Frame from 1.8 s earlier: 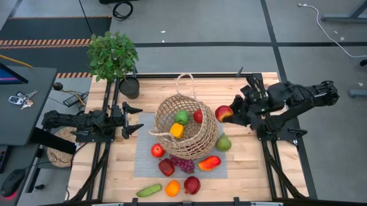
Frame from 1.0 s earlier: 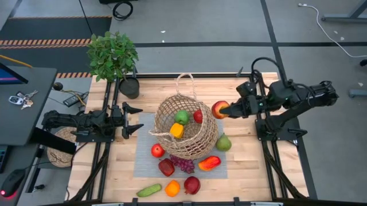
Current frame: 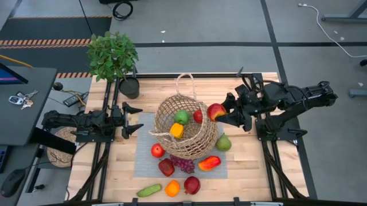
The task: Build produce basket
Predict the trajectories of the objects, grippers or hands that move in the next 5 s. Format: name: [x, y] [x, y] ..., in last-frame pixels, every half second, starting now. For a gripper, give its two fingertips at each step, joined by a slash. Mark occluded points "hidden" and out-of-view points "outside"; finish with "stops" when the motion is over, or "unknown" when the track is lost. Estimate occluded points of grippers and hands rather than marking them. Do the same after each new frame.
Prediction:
red-yellow apple: [217, 113] [216, 108] [192, 115] [179, 119] [171, 122] stops
robot's right gripper: [215, 120]/[211, 111] [212, 115]/[209, 104] [181, 121]/[182, 111] [173, 124]/[175, 114] [169, 129]/[170, 119] [175, 130]/[176, 120] [173, 126]/[174, 116] [172, 125]/[174, 112] [177, 118]/[179, 103] [209, 154]/[204, 136] [225, 187]/[216, 172]

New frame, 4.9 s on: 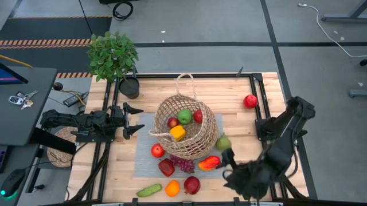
robot's right gripper: [224, 185]/[216, 169] [216, 185]/[211, 170] [212, 174]/[209, 160] [211, 172]/[209, 158] [208, 174]/[205, 160] [207, 174]/[204, 161] [204, 172]/[202, 158] [206, 167]/[205, 153] [209, 170]/[208, 156] stops

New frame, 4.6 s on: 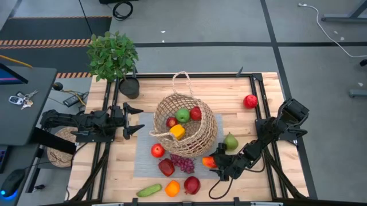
red-orange mango: [213, 162] [213, 162] [213, 163] [211, 162] [208, 151] [209, 131] [211, 116] [208, 116] [207, 128] [208, 142] [208, 152]
robot's right gripper: [210, 170]/[209, 156] [209, 168]/[209, 154] [210, 167]/[209, 157] [208, 172]/[207, 160] [202, 158]/[201, 144] [206, 134]/[204, 122] [210, 118]/[204, 116] [208, 116]/[202, 114] [202, 132]/[203, 116] [207, 160]/[204, 145] [206, 161]/[204, 147]

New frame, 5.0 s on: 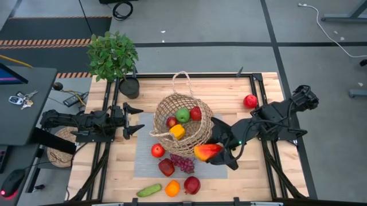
red-orange mango: [208, 152] [205, 144] [190, 119] [179, 110] [170, 117] [173, 119] [175, 120] [177, 121] stops
robot's right gripper: [206, 161]/[204, 147] [202, 154]/[199, 139] [183, 120]/[184, 106] [169, 120]/[172, 109] [163, 122]/[165, 112] [167, 123]/[170, 113] [170, 123]/[172, 113] [170, 124]/[173, 111] [170, 118]/[174, 104] [199, 99]/[205, 84] [214, 104]/[221, 91]

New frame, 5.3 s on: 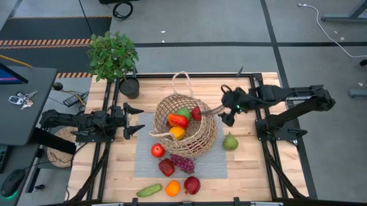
robot's right gripper: [219, 116]/[225, 103] [223, 141]/[226, 127] [224, 151]/[226, 136] [227, 153]/[228, 137] [227, 153]/[228, 137] [227, 153]/[228, 137] [227, 154]/[228, 139] [228, 154]/[228, 139] [228, 154]/[228, 139] [228, 153]/[228, 138] [227, 155]/[226, 140]

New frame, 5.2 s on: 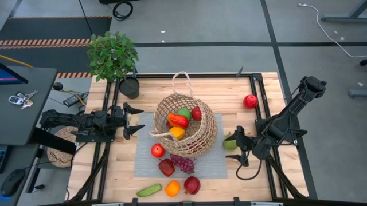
green pear: [231, 142] [231, 142] [231, 142] [231, 142] [231, 142] [231, 142] hidden [224, 136] [219, 128] [210, 114] [201, 101]
robot's right gripper: [226, 156]/[225, 141] [224, 153]/[224, 138] [224, 145]/[226, 131] [223, 144]/[226, 129] [224, 147]/[226, 133] [226, 147]/[227, 134] [224, 147]/[225, 136] [219, 145]/[220, 133] [211, 134]/[211, 119] [208, 124]/[203, 114] [196, 107]/[188, 106]

